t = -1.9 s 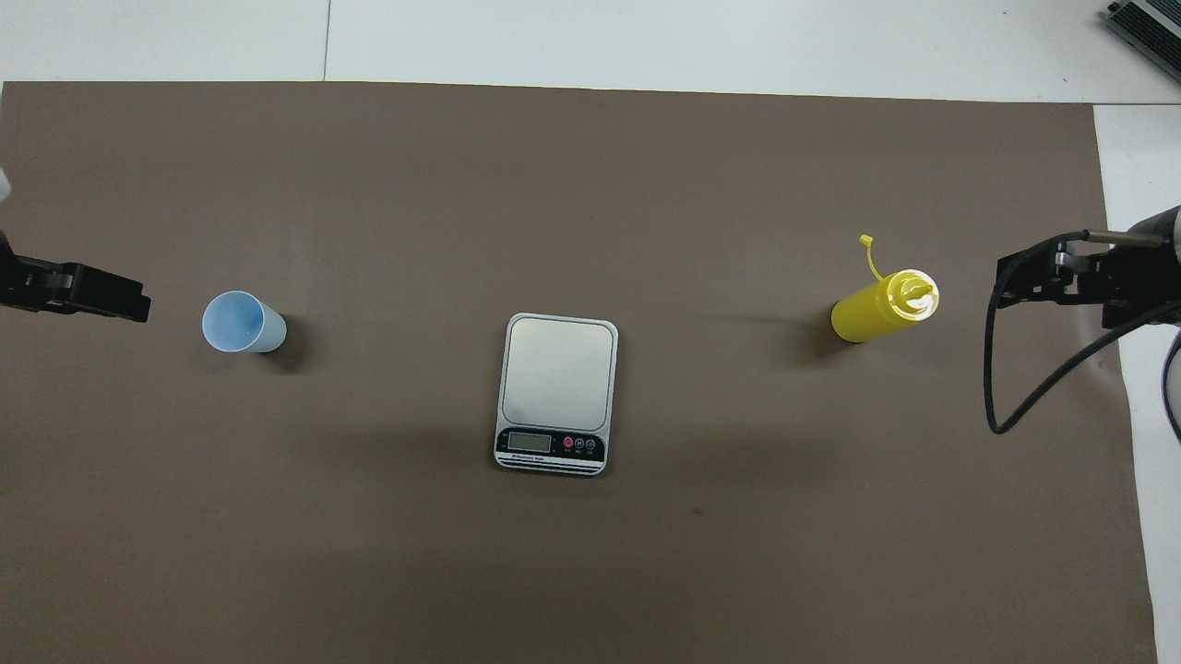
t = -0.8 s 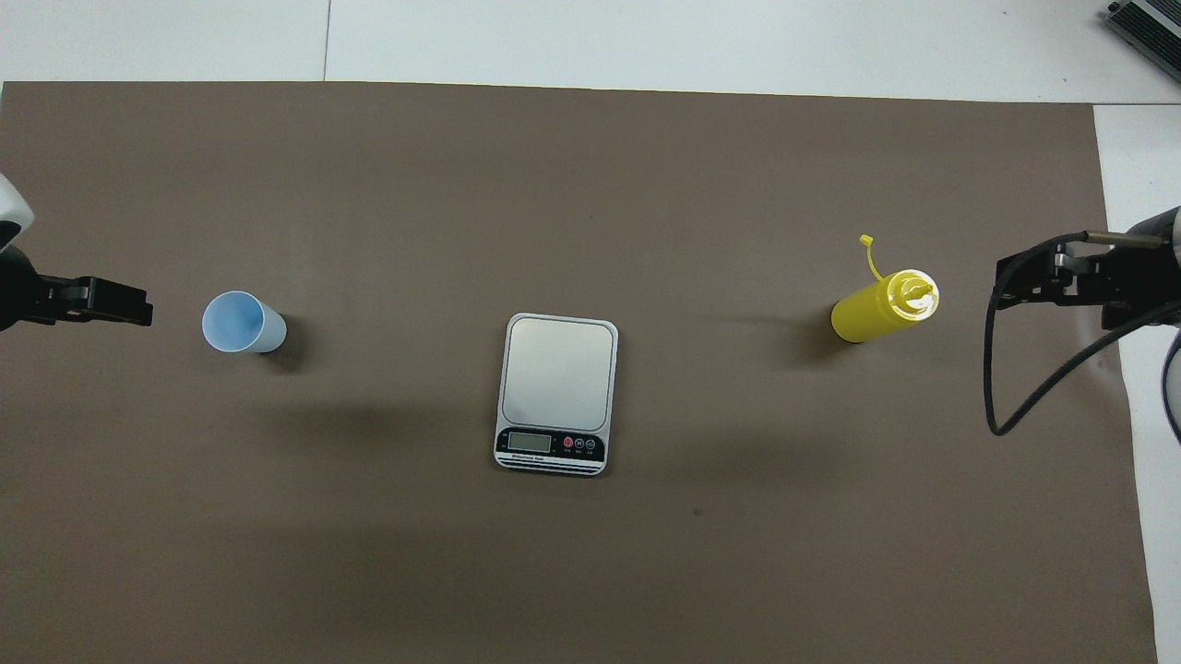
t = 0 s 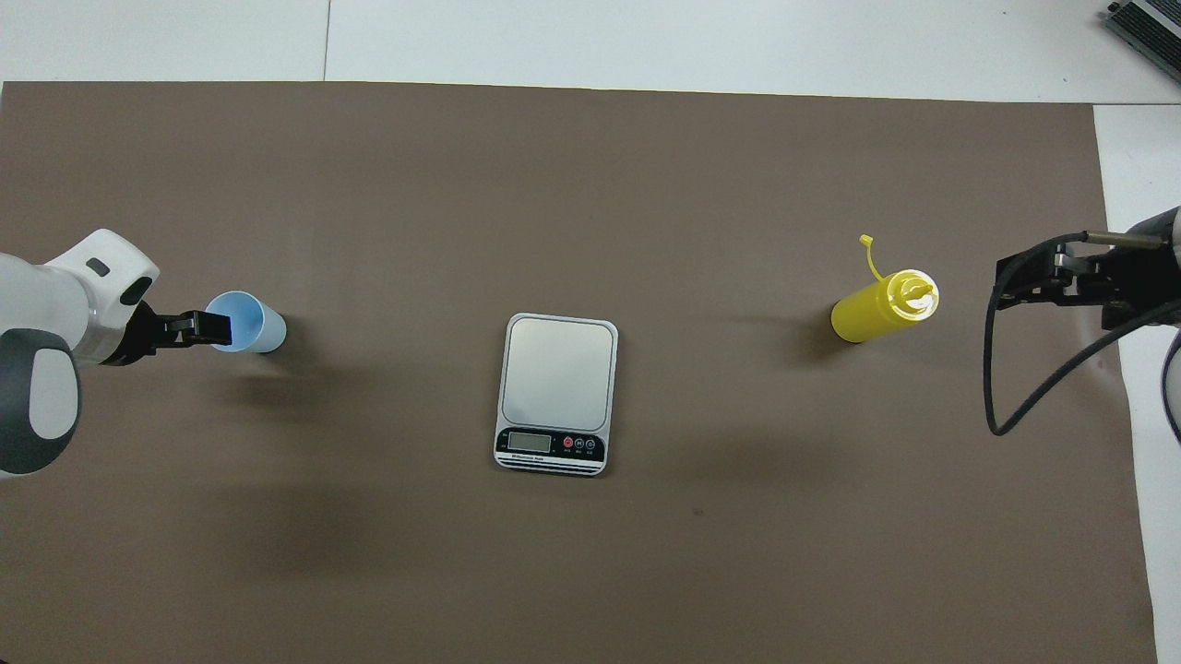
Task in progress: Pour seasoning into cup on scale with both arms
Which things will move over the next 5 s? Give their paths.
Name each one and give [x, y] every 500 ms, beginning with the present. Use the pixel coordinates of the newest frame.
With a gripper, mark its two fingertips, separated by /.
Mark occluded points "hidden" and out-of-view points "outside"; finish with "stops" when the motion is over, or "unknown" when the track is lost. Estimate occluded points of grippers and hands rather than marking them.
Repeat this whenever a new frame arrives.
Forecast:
blue cup: [244, 323] [244, 323] [249, 348] [243, 330] [240, 333] [235, 321] [328, 316] [458, 330] [546, 348] [550, 366] [546, 370]
robot's left gripper: [220, 333]/[149, 344] [233, 339]/[169, 352] [218, 348]/[207, 350] [205, 340]/[194, 342] [200, 339]/[199, 339] [165, 324]/[163, 324] [297, 314]/[295, 314] [469, 324]/[468, 324] [510, 346]/[509, 346] [515, 364]/[514, 364] [512, 366]/[510, 366]

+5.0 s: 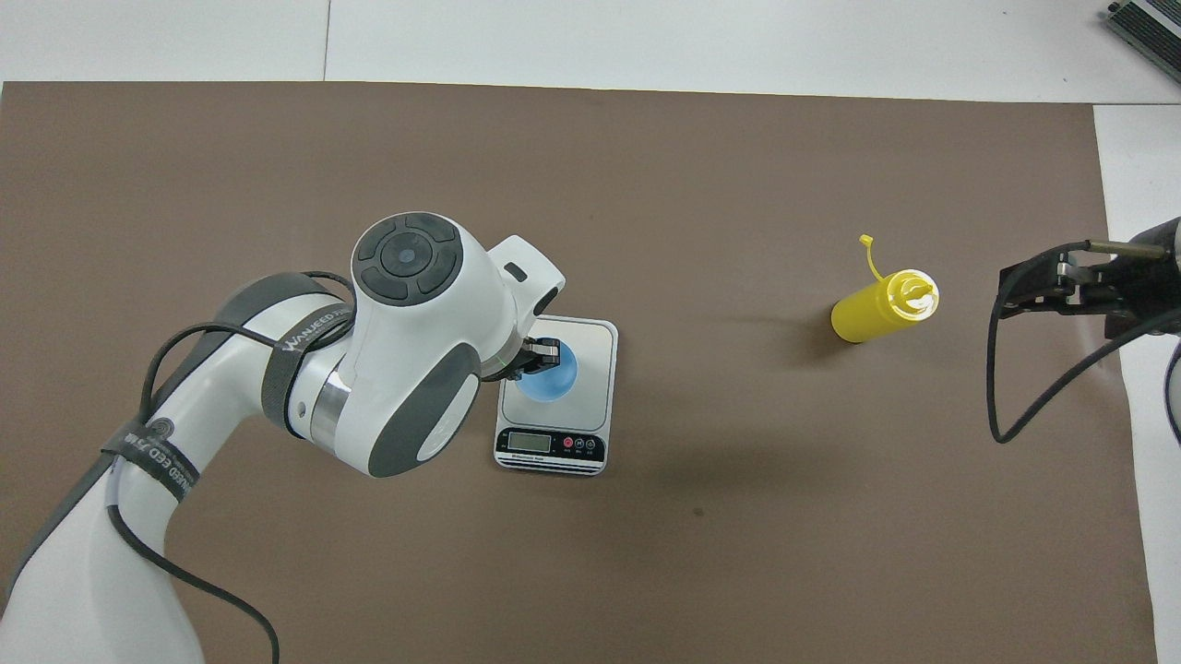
yellow squeeze bottle: [884, 308] [884, 308] [884, 308] [884, 308] [884, 308] [884, 308] [884, 308] [879, 310] [875, 313] [821, 276] [707, 266]
robot's left gripper: [512, 366]/[510, 366] [525, 370]/[522, 370] [518, 334]/[460, 339] [340, 284]/[248, 291] [175, 305]/[75, 296] [146, 300]/[40, 295] [136, 299]/[29, 299] [138, 301]/[32, 299] [146, 322]/[42, 320] stops
robot's right gripper: [1109, 326]/[1005, 307] [1115, 326]/[1011, 306] [1117, 326]/[1014, 302] [1096, 307]/[1023, 242] [1072, 307]/[1025, 236] [997, 325]/[960, 261] [929, 343]/[902, 281] [898, 349]/[876, 286] [878, 338]/[863, 296] [823, 298]/[816, 260] [729, 289]/[723, 250]

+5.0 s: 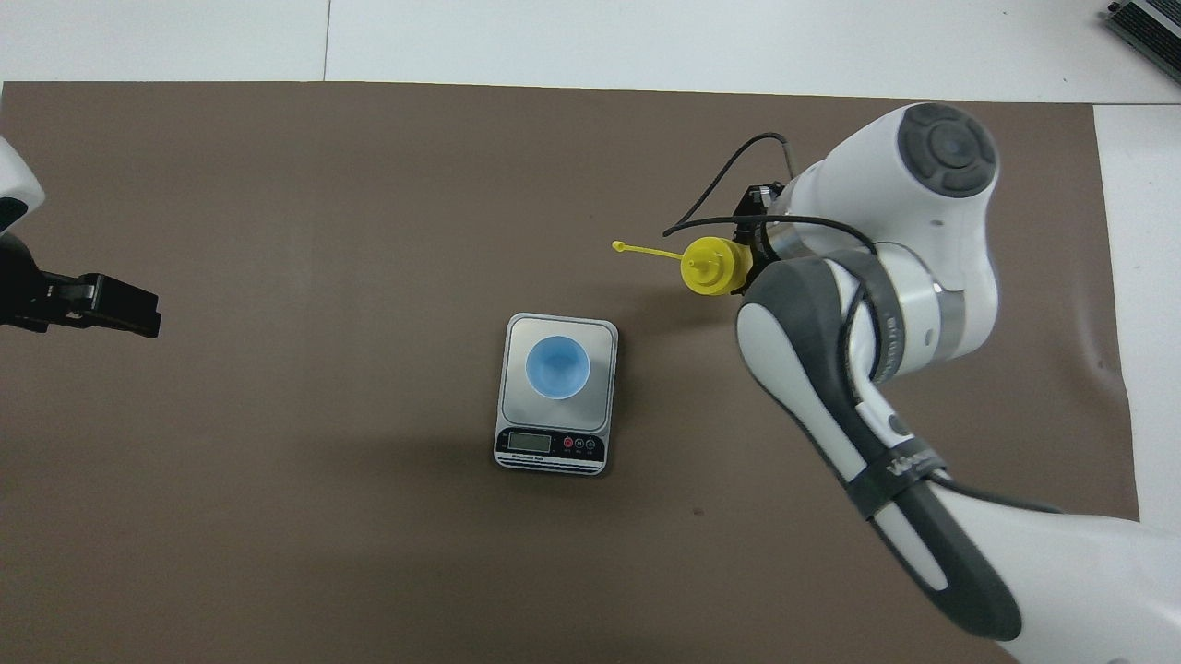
yellow squeeze bottle: [712, 266] [654, 272] [672, 257] [689, 240] [646, 254] [630, 248] [634, 231] [646, 210] [652, 235] [626, 278] [655, 291]
robot's left gripper: [145, 322]/[40, 319] [136, 320]/[31, 318] [133, 318]/[27, 317] [136, 318]/[30, 316] [138, 319]/[33, 316] [141, 319]/[36, 316] [142, 319]/[37, 316] [142, 317]/[37, 314] [143, 295]/[38, 292] stops
robot's right gripper: [736, 289]/[730, 250] [685, 276]/[673, 241] [677, 272]/[656, 242] [699, 254]/[672, 229] [656, 262]/[628, 239] [637, 260]/[607, 237] [641, 243]/[610, 221] [651, 217]/[623, 191] [652, 257]/[635, 224] [651, 292]/[642, 255] [677, 308]/[674, 271]

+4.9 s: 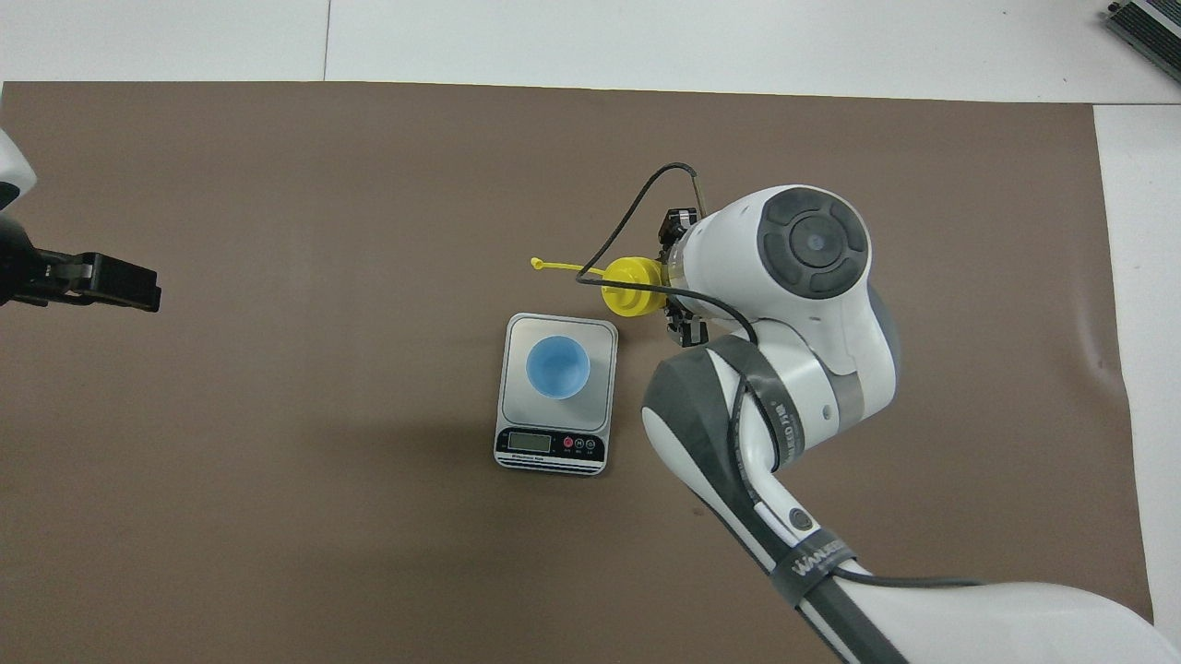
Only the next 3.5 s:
yellow squeeze bottle: [637, 286] [724, 308] [822, 356] [854, 377] [861, 383] stops
robot's right gripper: [668, 301]/[665, 264] [742, 331]/[733, 296] [826, 375]/[815, 341] [863, 399]/[850, 359] [886, 403]/[862, 334] [988, 389]/[936, 334] [1020, 333]/[937, 306] [1046, 299]/[949, 279]

